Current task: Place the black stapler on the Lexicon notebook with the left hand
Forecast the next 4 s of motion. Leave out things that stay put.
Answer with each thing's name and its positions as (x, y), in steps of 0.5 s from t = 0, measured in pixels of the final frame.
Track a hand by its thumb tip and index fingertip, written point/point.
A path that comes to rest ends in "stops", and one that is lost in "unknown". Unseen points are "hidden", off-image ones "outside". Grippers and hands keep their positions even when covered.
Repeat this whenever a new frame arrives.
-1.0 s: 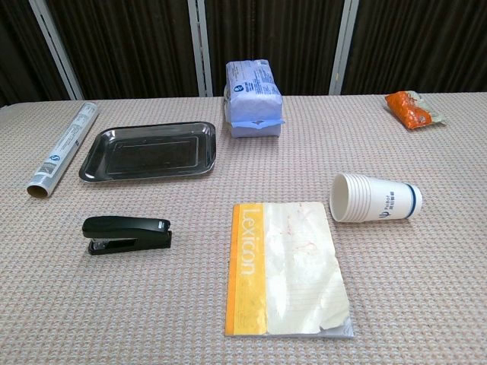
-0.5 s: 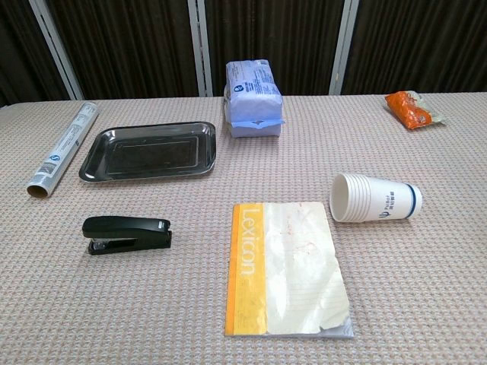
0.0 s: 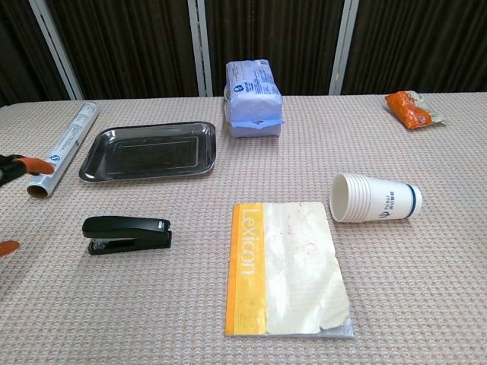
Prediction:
black stapler: (127, 234) (127, 234) (129, 236) (148, 221) (229, 210) (279, 217) (287, 227) stops
left robot hand: (18, 244)/(53, 170) (103, 265)/(132, 207) (120, 250)/(128, 222) (143, 230)/(147, 205) (221, 220)/(226, 192) (272, 226)/(276, 199) (285, 255)/(314, 167) (215, 212)/(252, 102) outside

